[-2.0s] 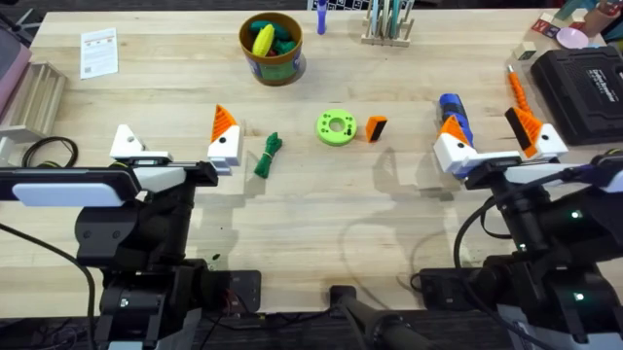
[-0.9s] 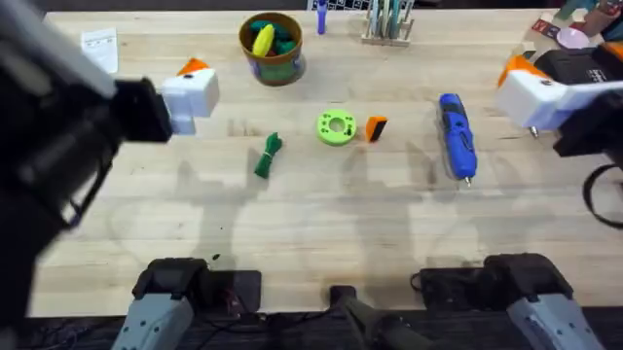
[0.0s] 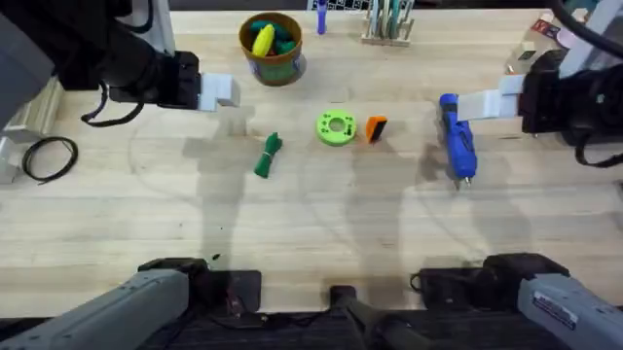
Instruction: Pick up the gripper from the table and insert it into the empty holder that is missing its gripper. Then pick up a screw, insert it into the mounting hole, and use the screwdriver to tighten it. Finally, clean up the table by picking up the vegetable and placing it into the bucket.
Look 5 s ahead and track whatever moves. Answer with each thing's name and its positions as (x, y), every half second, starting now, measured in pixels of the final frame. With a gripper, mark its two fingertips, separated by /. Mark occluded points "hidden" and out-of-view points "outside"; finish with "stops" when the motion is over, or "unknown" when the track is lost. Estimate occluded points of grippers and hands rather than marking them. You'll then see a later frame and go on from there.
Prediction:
left gripper: (164, 93)/(232, 103) (202, 111)/(258, 134) (235, 132)/(282, 157) (243, 143)/(282, 166) (255, 146)/(265, 157) (243, 129)/(257, 144) (216, 112)/(246, 121) (195, 84)/(263, 89) (182, 62)/(268, 64) (168, 57)/(258, 57) (147, 58)/(248, 61)

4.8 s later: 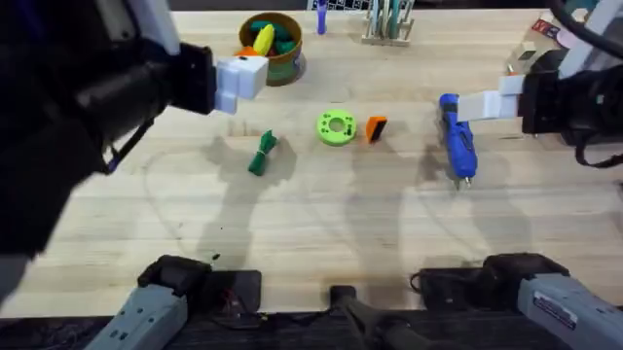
left gripper: (151, 52)/(247, 48) (141, 67)/(250, 81) (187, 107)/(279, 129) (223, 125)/(301, 162) (249, 135)/(315, 197) (255, 138)/(318, 205) stops
right gripper: (459, 108)/(526, 107) (459, 108)/(526, 107) (459, 108)/(526, 107) (459, 108)/(526, 107) (459, 108)/(526, 107) (459, 108)/(526, 107) (459, 108)/(526, 107) (460, 110)/(526, 108) (451, 111)/(517, 109) (423, 107)/(488, 104) (384, 114)/(443, 104)

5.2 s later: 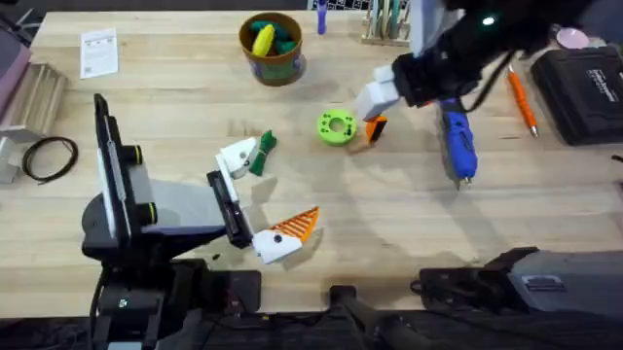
orange gripper finger piece: (376, 128) (376, 128) (376, 128) (375, 129) (377, 124) (390, 95) (373, 79) (322, 110) (308, 128) (294, 147) (283, 161)
right gripper: (366, 121)/(422, 106) (358, 129)/(410, 120) (352, 128)/(403, 120) (355, 132)/(394, 126) (372, 125)/(383, 124) (385, 94)/(397, 96) (369, 75)/(378, 85) (320, 109)/(326, 119) (311, 127)/(316, 137) (301, 144)/(307, 156) (293, 156)/(299, 165)

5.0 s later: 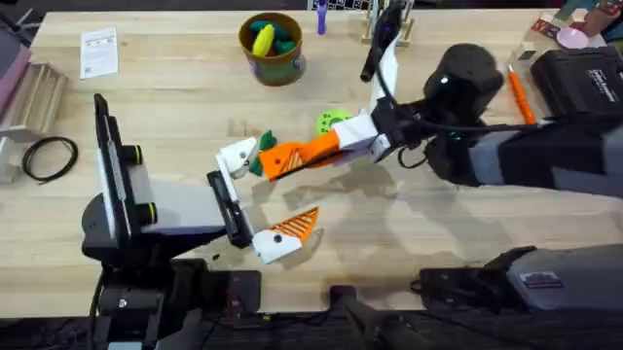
orange gripper finger piece: (283, 161) (281, 170) (278, 172) (277, 170) (274, 168) (270, 166) (265, 164) (258, 157) stops
left gripper: (255, 138)/(318, 206) (255, 138)/(318, 206) (255, 138)/(318, 206) (255, 138)/(318, 206) (255, 138)/(318, 206) (255, 138)/(318, 206) (254, 137)/(318, 205) (253, 136)/(317, 203) (252, 136)/(316, 201) (257, 137)/(316, 201) (271, 143)/(316, 202)
right gripper: (293, 156)/(299, 165) (292, 163)/(297, 172) (289, 165)/(294, 174) (288, 163)/(294, 173) (285, 161)/(291, 170) (280, 159)/(285, 169) (275, 157)/(280, 167) (266, 150)/(273, 160) (261, 147)/(269, 158) (257, 144)/(268, 157) (254, 140)/(269, 155)

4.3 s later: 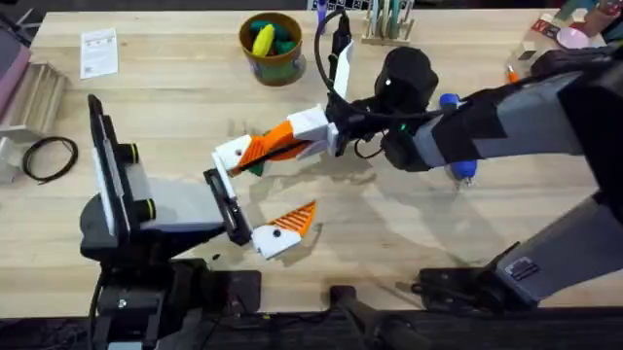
left gripper: (251, 135)/(315, 200) (265, 141)/(316, 202) (279, 146)/(317, 203) (290, 151)/(318, 205) stops
right gripper: (259, 146)/(268, 157) (255, 142)/(268, 156) (251, 137)/(269, 154) (248, 134)/(270, 153) (305, 97)/(321, 121) (356, 99)/(393, 106) (346, 127)/(393, 107) (340, 133)/(368, 113) (338, 136)/(360, 121) (342, 135)/(354, 126) (344, 134)/(350, 129)

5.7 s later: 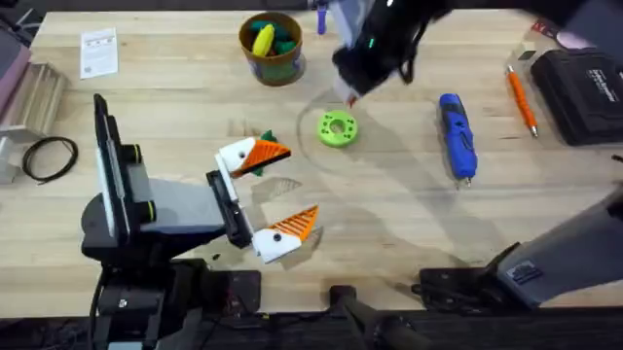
right gripper: (349, 105)/(353, 101) (292, 94)/(298, 90) (240, 156)/(246, 153) (243, 156)/(249, 153) (247, 160)/(253, 157) (243, 158)/(249, 155) (240, 161)/(246, 158) stops

